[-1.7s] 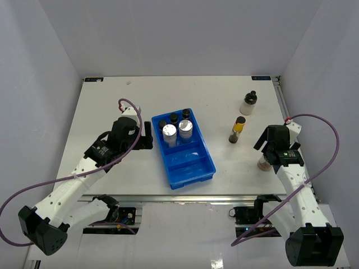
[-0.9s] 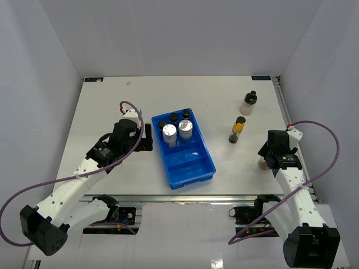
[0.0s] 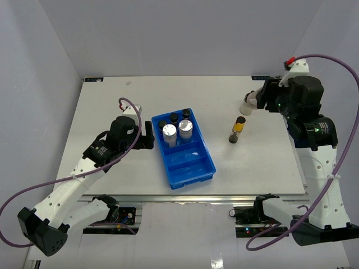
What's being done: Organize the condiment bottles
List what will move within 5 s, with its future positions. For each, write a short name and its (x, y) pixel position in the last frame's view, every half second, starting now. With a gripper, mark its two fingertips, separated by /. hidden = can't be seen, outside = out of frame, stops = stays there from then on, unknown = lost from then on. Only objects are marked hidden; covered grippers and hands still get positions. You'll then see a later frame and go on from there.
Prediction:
black-capped shaker of brown spice: (260, 98) (210, 128) (179, 148) (178, 150) hidden hidden (178, 153) stops
robot's left gripper: (134, 136)/(153, 138) (130, 130)/(149, 131) (121, 128)/(141, 128) (119, 129)/(139, 129) (117, 130)/(137, 129) (118, 129)/(138, 129) (127, 127)/(147, 128) (133, 131)/(152, 132) (134, 132)/(153, 134) (137, 132)/(155, 135) (137, 132)/(156, 134)
robot's right gripper: (257, 95)/(273, 95) (189, 132)/(200, 123) (174, 145)/(185, 136) (173, 153)/(183, 144) (172, 155)/(184, 147) (173, 155)/(188, 145) (184, 125)/(203, 117) (243, 81)/(263, 85) (245, 90)/(262, 93) (243, 95)/(259, 98) (245, 100)/(257, 102)

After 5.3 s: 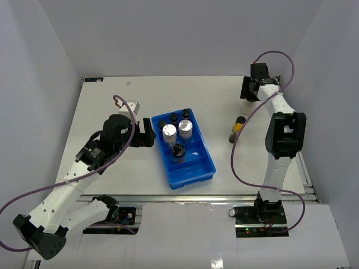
black-capped shaker of white powder: (249, 103) (221, 104) (203, 130) (200, 146) (195, 147) stops
robot's right gripper: (245, 97)/(258, 99) (216, 74)/(232, 70) (200, 133)/(212, 125) (193, 145)/(204, 137) (190, 146)/(201, 139) (192, 150)/(203, 142) (192, 152)/(204, 144) (194, 141)/(209, 132) (229, 118)/(249, 116) (232, 124)/(251, 123) (234, 122)/(249, 122)

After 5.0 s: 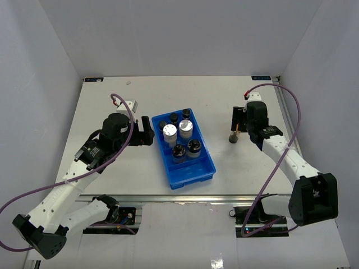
slim grinder bottle with yellow band: (237, 130) (235, 130) (223, 129) (204, 152) (195, 163) (193, 163) stops
robot's right gripper: (234, 122)/(249, 122) (235, 124)/(244, 123) (223, 118)/(233, 115) (202, 149)/(208, 142) (189, 160)/(195, 152) (187, 160)/(193, 153) (185, 161)/(192, 153) (184, 162)/(192, 154) (183, 160)/(194, 150) (193, 134)/(212, 124) (219, 123)/(240, 121)

